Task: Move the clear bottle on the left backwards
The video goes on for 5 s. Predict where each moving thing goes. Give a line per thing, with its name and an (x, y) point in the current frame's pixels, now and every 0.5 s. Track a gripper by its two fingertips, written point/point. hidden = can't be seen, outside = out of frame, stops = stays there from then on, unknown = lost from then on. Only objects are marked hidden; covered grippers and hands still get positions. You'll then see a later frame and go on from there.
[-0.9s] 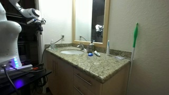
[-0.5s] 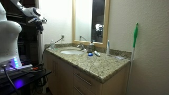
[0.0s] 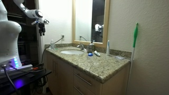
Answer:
clear plastic bottle: (52, 45) (52, 45) (52, 45) (52, 45) (52, 45) (52, 45) (52, 45) (53, 41) (58, 32) (60, 31) (68, 34)
gripper: (44, 35)/(41, 36) (50, 38)/(48, 38) (51, 39)/(50, 39) (51, 40)/(51, 39) (52, 42)/(51, 41) (53, 43)/(52, 42) (53, 43)/(52, 42) (52, 41)/(52, 41) (58, 30)/(58, 29) (59, 29)/(60, 29) (67, 32)/(68, 31)

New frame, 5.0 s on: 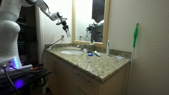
clear plastic bottle: (68, 34) (70, 37) (71, 40) (72, 41) (73, 43) (74, 43) (75, 44) (73, 44) stops
gripper: (67, 32)/(68, 31) (68, 35)/(70, 34) (70, 39)/(72, 38) (71, 39)/(73, 38) (71, 42)/(74, 41) (73, 42)/(76, 42) (74, 43)/(76, 42) (71, 43)/(74, 42) (72, 43)/(75, 42) (72, 41)/(74, 40) (71, 43)/(74, 42)

